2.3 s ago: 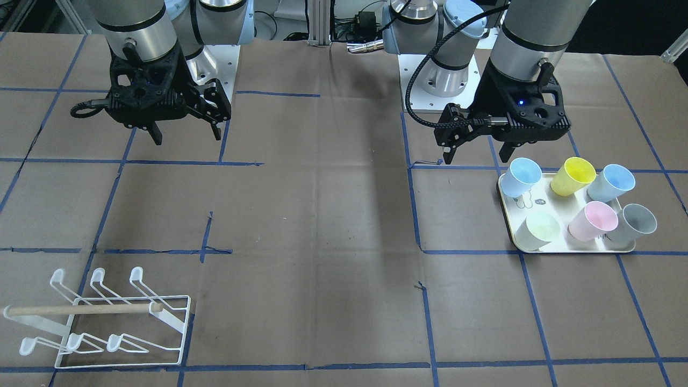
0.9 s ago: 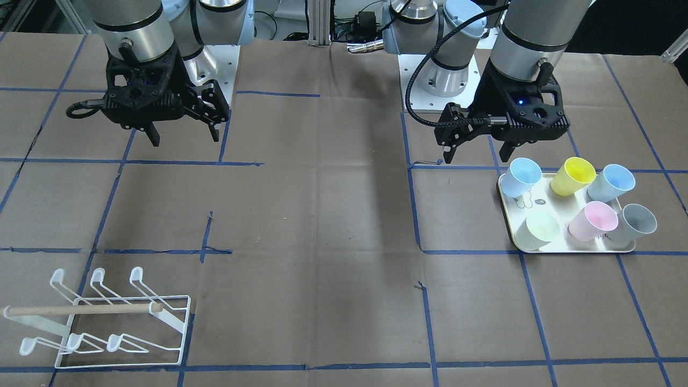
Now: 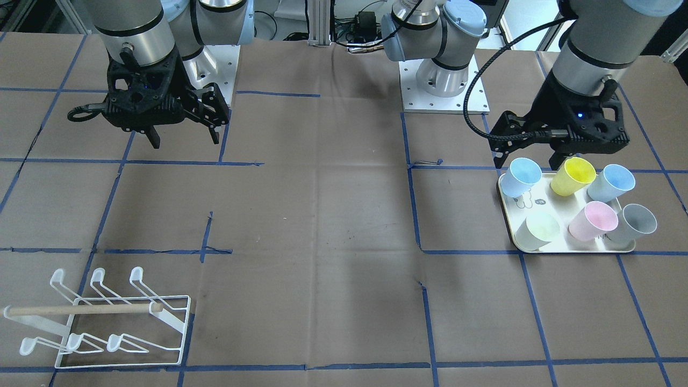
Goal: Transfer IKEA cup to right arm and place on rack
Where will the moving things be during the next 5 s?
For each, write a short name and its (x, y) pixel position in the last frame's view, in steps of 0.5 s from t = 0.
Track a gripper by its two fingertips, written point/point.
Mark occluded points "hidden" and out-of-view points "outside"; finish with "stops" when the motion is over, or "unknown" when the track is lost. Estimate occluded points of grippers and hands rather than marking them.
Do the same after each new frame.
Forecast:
white cup: (537, 230) (537, 230) (537, 230) (537, 230) (537, 230) (537, 230) (537, 230) (541, 229) (563, 223) (586, 218) (567, 248)
robot's left gripper: (547, 166)/(496, 165) (590, 170)/(545, 167) (584, 182)/(543, 181) (562, 211)/(525, 212) (545, 224)/(510, 224) (539, 222)/(505, 223) (540, 223)/(510, 225) (535, 226)/(525, 227) (550, 222)/(549, 222) (581, 204)/(580, 204) (557, 234)/(556, 234)
robot's right gripper: (215, 141)/(161, 145) (216, 142)/(163, 146) (216, 143)/(164, 147) (218, 147)/(165, 151) (218, 147)/(165, 151) (218, 147)/(165, 151) (218, 147)/(165, 151) (218, 147)/(165, 151) (218, 147)/(165, 151) (224, 174)/(171, 180) (258, 190)/(216, 193)

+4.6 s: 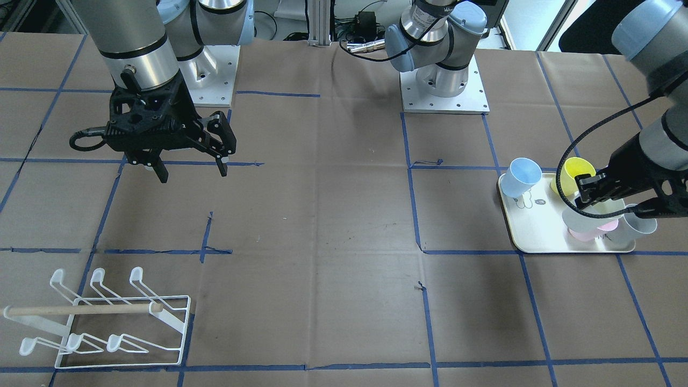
white cup: (588, 217) (564, 252) (526, 275) (453, 268) (380, 260) (365, 255) (349, 249) (341, 246) stops
robot's left gripper: (580, 204)/(579, 204) (553, 240)/(552, 240) (503, 280)/(501, 279) (436, 272)/(435, 271) (372, 240)/(371, 239) (346, 229)/(345, 228) (333, 226)/(332, 225) stops
robot's right gripper: (227, 179)/(174, 184) (262, 190)/(222, 193) (282, 185)/(264, 186) (276, 180)/(275, 177) (281, 176)/(281, 173) (303, 171)/(302, 166) (289, 186)/(288, 181) (287, 197)/(284, 193) (287, 215)/(284, 210) (286, 230)/(284, 222) (292, 238)/(288, 228)

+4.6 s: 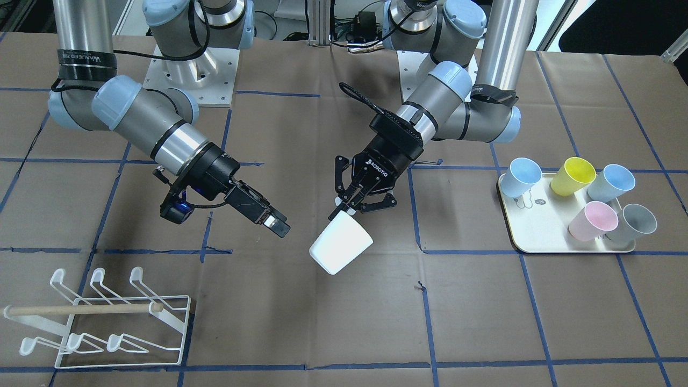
robot's right gripper: (286, 231)/(284, 222) (292, 239)/(288, 228) (300, 240)/(294, 231) (306, 236)/(300, 230) (315, 238)/(310, 233) (321, 240)/(316, 234) (332, 249)/(325, 242) (336, 253)/(329, 245) (337, 254)/(330, 247) stops

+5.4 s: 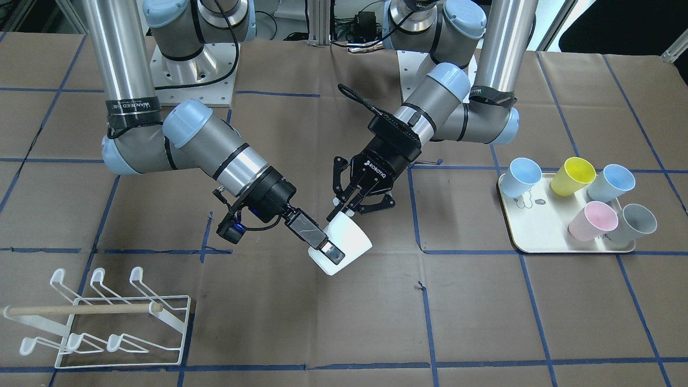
white cup: (341, 244) (341, 243) (339, 245) (296, 271) (241, 305) (185, 327) (129, 346) (83, 361) (91, 357) (99, 354) (106, 351)
robot's left gripper: (331, 224)/(329, 222) (345, 234)/(329, 222) (368, 238)/(339, 217) (424, 230)/(391, 209) (473, 246)/(435, 224) (497, 259)/(451, 247) (493, 213)/(443, 213) (505, 151)/(454, 155) (506, 142)/(456, 144) (543, 138)/(500, 141) (552, 135)/(513, 137)
robot's right gripper: (340, 259)/(334, 252) (340, 258)/(334, 251) (336, 260)/(331, 254) (296, 286)/(286, 287) (241, 315)/(217, 324) (190, 334)/(149, 347) (114, 353)/(64, 365) (98, 366)/(49, 375) (116, 360)/(70, 368) (120, 357)/(75, 366) (123, 354)/(79, 362)

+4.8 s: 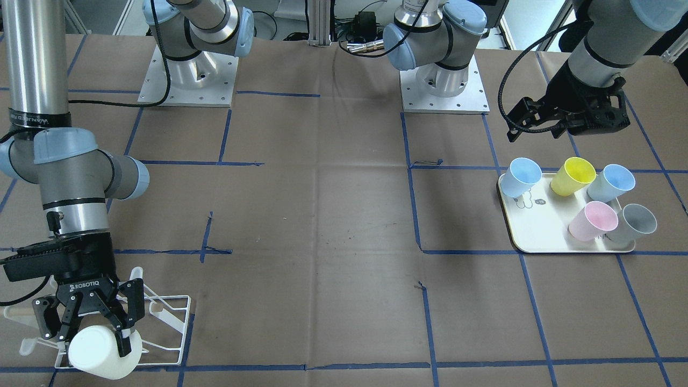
white cup: (104, 352) (110, 350) (117, 348) (123, 346) stops
light blue cup: (520, 177) (520, 177) (520, 177) (520, 177) (520, 177) (524, 176) (548, 166) (571, 157) (594, 149) (569, 220) (534, 267)
robot's left gripper: (552, 135)/(512, 138) (550, 142)/(511, 143) (535, 167)/(499, 167) (526, 173)/(492, 172) (525, 175)/(492, 174) (523, 178)/(498, 178) (513, 178)/(512, 178) (542, 162)/(541, 162) (579, 142)/(578, 142) (569, 198)/(568, 198) (519, 267)/(517, 267)
robot's right gripper: (122, 354)/(78, 363) (120, 352)/(77, 360) (123, 350)/(81, 359) (129, 344)/(71, 356) (127, 337)/(65, 353) (166, 298)/(114, 323) (216, 264)/(183, 285) (232, 263)/(218, 272) (228, 261)/(221, 267) (225, 261)/(222, 265) (232, 263)/(231, 265)

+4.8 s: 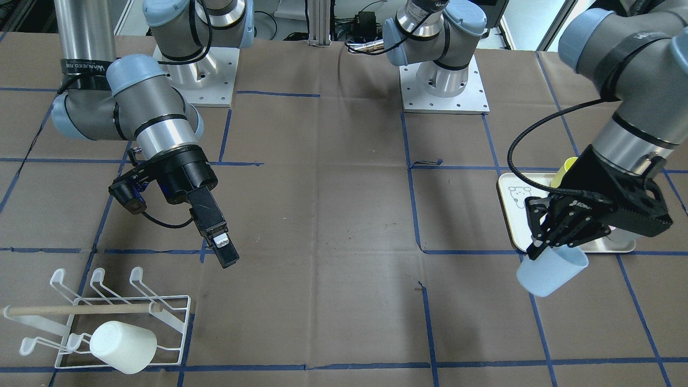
light blue cup: (552, 269) (496, 264) (441, 260) (386, 255) (369, 259) (359, 262) (358, 262) (356, 261) (353, 260) stops
robot's left gripper: (537, 252)/(535, 252) (481, 273)/(479, 272) (418, 248)/(416, 247) (367, 239)/(365, 238) (346, 248)/(344, 247) (343, 248)/(341, 247) (341, 248)/(340, 247) (337, 247)/(336, 246) stops
robot's right gripper: (229, 263)/(228, 266) (233, 264)/(232, 266) (237, 264)/(235, 265) (254, 260)/(251, 260) (287, 249)/(282, 248) (308, 245)/(305, 242) (302, 255)/(301, 249) (305, 261)/(304, 255) (323, 261)/(319, 254) (332, 262)/(326, 256) (337, 269)/(329, 262)

